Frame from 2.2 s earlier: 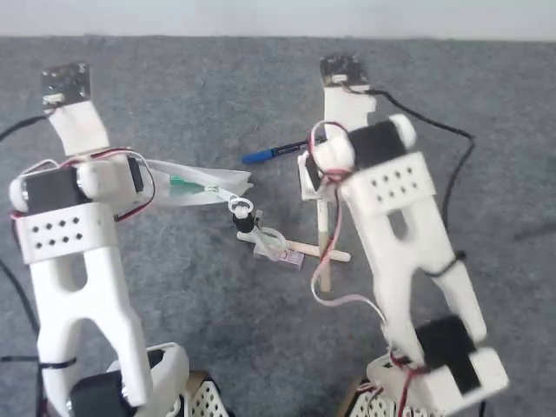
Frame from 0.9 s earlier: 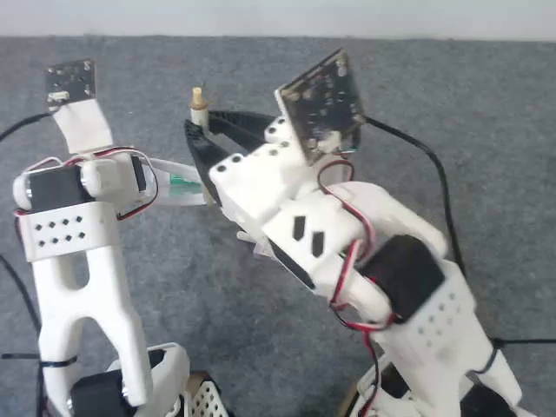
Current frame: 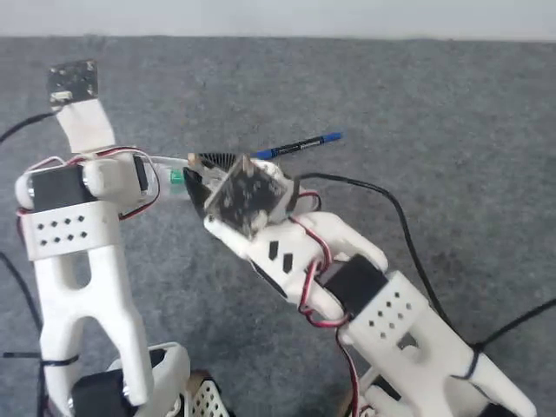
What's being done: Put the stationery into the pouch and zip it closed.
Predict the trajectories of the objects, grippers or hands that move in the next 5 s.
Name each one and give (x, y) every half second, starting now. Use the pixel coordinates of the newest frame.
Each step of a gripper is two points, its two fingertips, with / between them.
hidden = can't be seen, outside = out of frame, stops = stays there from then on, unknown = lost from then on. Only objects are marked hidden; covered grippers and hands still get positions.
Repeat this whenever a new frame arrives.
translucent zipper pouch: (182, 180) (182, 184) (181, 183) (180, 178) (181, 182) (178, 187) (173, 187) (152, 190) stops
beige pen: (202, 182) (211, 193) (216, 186) (221, 179) (219, 184) (215, 193) (206, 193) (184, 192) stops
green glue stick: (189, 177) (189, 180) (190, 178) (190, 176) (188, 178) (185, 182) (179, 183) (158, 185) stops
left gripper: (127, 182)/(129, 175) (128, 182)/(129, 175) (128, 185)/(130, 178) (126, 182)/(128, 175) (127, 183)/(128, 176) (122, 183)/(124, 176) (116, 185)/(118, 178) (95, 191)/(96, 184) stops
right gripper: (185, 169)/(200, 156) (194, 190)/(206, 177) (201, 184)/(214, 170) (208, 177)/(221, 163) (212, 184)/(230, 160) (228, 201)/(258, 158) (254, 217)/(294, 169) (294, 193)/(339, 167) (296, 163)/(342, 154) (289, 148)/(329, 154) (283, 144)/(319, 162)

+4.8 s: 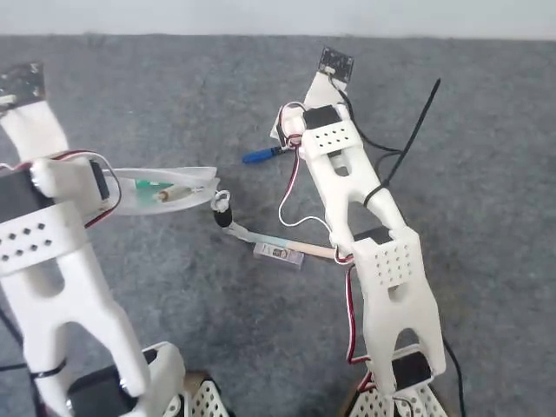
translucent zipper pouch: (150, 190) (150, 190) (150, 190) (145, 191) (137, 192) stops
beige pen: (181, 192) (181, 192) (181, 192) (176, 192) (169, 192) stops
blue and black marker: (292, 148) (292, 148) (286, 152) (282, 158) (281, 163) (281, 163) (280, 164) (280, 167) (280, 166) (286, 178) (301, 206)
green glue stick: (156, 186) (156, 186) (156, 186) (151, 187) (143, 188) stops
left gripper: (93, 192)/(95, 185) (93, 192)/(95, 185) (93, 192)/(95, 185) (88, 193)/(90, 186) (81, 195)/(83, 189) stops
right gripper: (285, 144)/(321, 161) (281, 144)/(315, 163) (277, 147)/(308, 168) (274, 153)/(306, 171) (273, 160)/(308, 172) (270, 153)/(306, 165) (265, 166)/(301, 175) (271, 184)/(306, 188) (265, 171)/(301, 177) (269, 178)/(302, 182) (288, 205)/(316, 201)

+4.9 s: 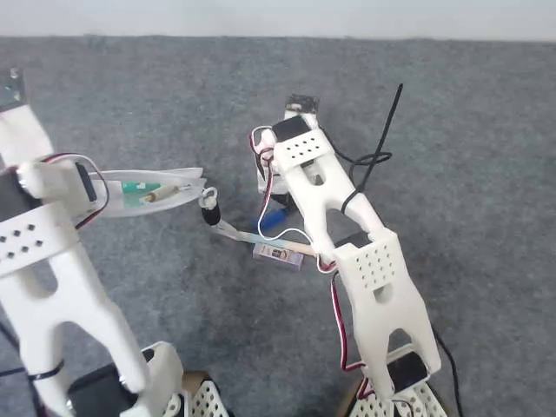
blue and black marker: (301, 206) (301, 206) (301, 206) (301, 205) (304, 206) (309, 208) (314, 210) (319, 213) (325, 216) (307, 214) (273, 209)
left gripper: (80, 195)/(82, 189) (80, 195)/(82, 189) (80, 195)/(82, 189) (80, 195)/(82, 189) (80, 196)/(81, 189) (79, 197)/(81, 190) (79, 198)/(81, 191) (79, 198)/(81, 191) (80, 197)/(81, 190) (85, 196)/(87, 189) (94, 193)/(96, 186)
right gripper: (285, 207)/(313, 203) (301, 196)/(328, 192) (334, 184)/(361, 185) (333, 180)/(360, 184) (331, 178)/(356, 182) (329, 176)/(349, 180) (327, 174)/(342, 177) (327, 172)/(340, 175) (328, 170)/(342, 173) (301, 163)/(316, 162) (256, 153)/(271, 146)

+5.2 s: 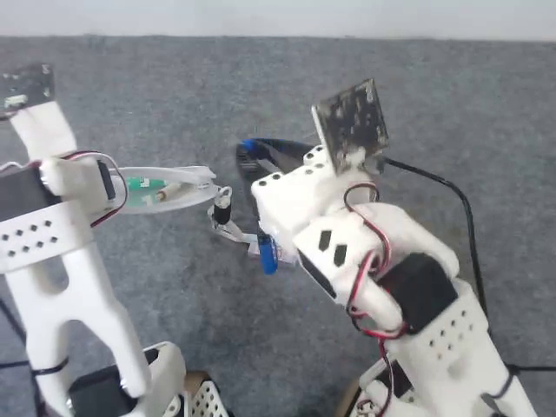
translucent zipper pouch: (151, 189) (151, 189) (151, 189) (155, 184) (156, 186) (154, 189) (154, 189) (139, 190) (120, 191) stops
beige pen: (177, 189) (177, 189) (177, 189) (180, 183) (176, 185) (166, 189) (163, 189) (152, 191) (137, 192) stops
blue and black marker: (259, 207) (219, 149) (177, 156) (181, 169) (186, 177) (183, 187) (181, 189) (167, 189) (149, 189) stops
green glue stick: (145, 184) (145, 184) (145, 184) (147, 184) (146, 183) (145, 185) (145, 185) (134, 187) (119, 189) stops
left gripper: (97, 192)/(99, 185) (97, 192)/(99, 185) (97, 192)/(99, 185) (102, 194)/(103, 187) (101, 194)/(103, 187) (101, 194)/(103, 187) (101, 194)/(103, 187) (85, 196)/(87, 189) (64, 198)/(65, 191) stops
right gripper: (238, 149)/(254, 140) (203, 104)/(220, 93) (168, 128)/(185, 116) (156, 156)/(169, 144) (163, 169)/(192, 136) (166, 190)/(191, 155) (181, 239)/(199, 202) (217, 265)/(233, 230) (249, 278)/(265, 244) (258, 275)/(276, 245) (262, 270)/(278, 243)

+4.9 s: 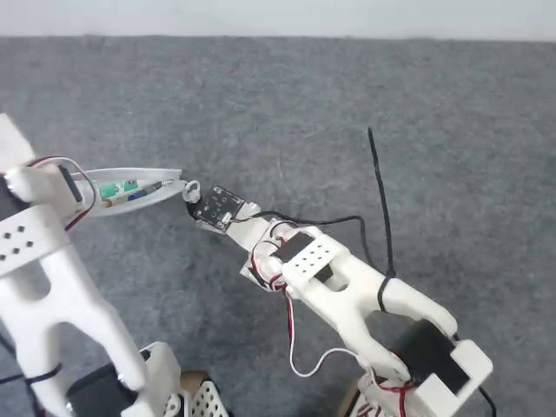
translucent zipper pouch: (120, 191) (116, 193) (115, 193) (115, 193) (122, 190) (142, 184) (155, 182) stops
beige pen: (137, 192) (133, 193) (132, 194) (132, 194) (137, 192) (148, 189) (158, 185) stops
blue and black marker: (149, 189) (145, 191) (144, 191) (144, 191) (150, 189) (164, 185) (175, 180) (175, 180) hidden hidden hidden
small purple case: hidden hidden hidden hidden hidden (252, 256) (227, 220) (191, 195) (174, 175) (168, 168) (174, 173)
green glue stick: (119, 189) (115, 190) (114, 190) (114, 190) (116, 189) (122, 187) (133, 184) stops
left gripper: (64, 198)/(65, 191) (61, 200)/(62, 193) (60, 200)/(61, 193) (60, 200)/(61, 193) (69, 198)/(70, 191) (90, 194)/(91, 187) (105, 195)/(106, 188) stops
right gripper: (261, 270)/(278, 242) (263, 269)/(279, 244) (265, 263)/(274, 246) (268, 268)/(276, 252) (257, 268)/(267, 252) (231, 259)/(244, 242) (209, 218)/(228, 201) (173, 201)/(192, 178) (156, 176)/(174, 158) (151, 168)/(168, 150) (156, 171)/(174, 149)

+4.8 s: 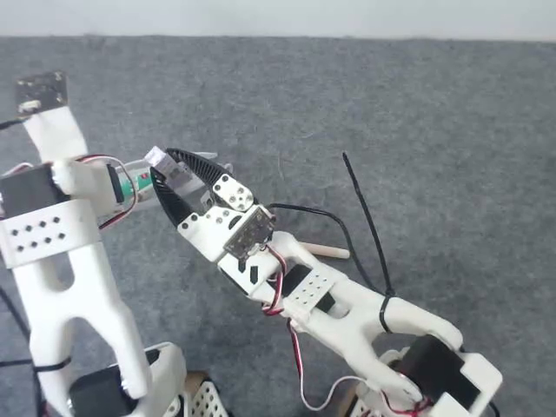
translucent zipper pouch: (156, 183) (157, 185) (151, 189) (131, 195) (116, 199) (115, 199) (111, 200) (109, 201) (109, 201) (124, 194) (137, 188)
beige pen: (160, 186) (159, 187) (150, 190) (139, 193) hidden hidden hidden hidden hidden hidden hidden
blue and black marker: hidden hidden (152, 190) (134, 196) (122, 200) (121, 200) (117, 201) (116, 201) (116, 201) (125, 195) (135, 190)
small purple case: (169, 169) (182, 178) (189, 183) hidden hidden hidden hidden hidden hidden hidden hidden
pastel gradient pen: (294, 247) (294, 247) (294, 247) (294, 247) (294, 247) (294, 247) (294, 247) (293, 247) (293, 247) (281, 247) (270, 234)
green glue stick: (135, 184) (135, 185) (131, 186) (119, 189) (109, 192) (107, 192) (104, 193) (103, 194) (103, 194) (108, 190) (115, 185)
left gripper: (107, 196)/(108, 189) (107, 197)/(108, 190) (100, 198)/(101, 191) (79, 202)/(79, 195) (63, 206)/(63, 199) (62, 206)/(62, 200) (57, 208)/(57, 201) (56, 208)/(56, 202) (56, 208)/(56, 202) (72, 202)/(73, 195) (88, 197)/(88, 190)
right gripper: (151, 169)/(168, 149) (162, 176)/(184, 149) (183, 193)/(207, 163) (217, 227)/(240, 197) (240, 250)/(263, 222) (247, 252)/(267, 229) (253, 249)/(266, 231) (256, 244)/(266, 229) (257, 238)/(267, 225) (244, 228)/(257, 216) (236, 211)/(251, 200)

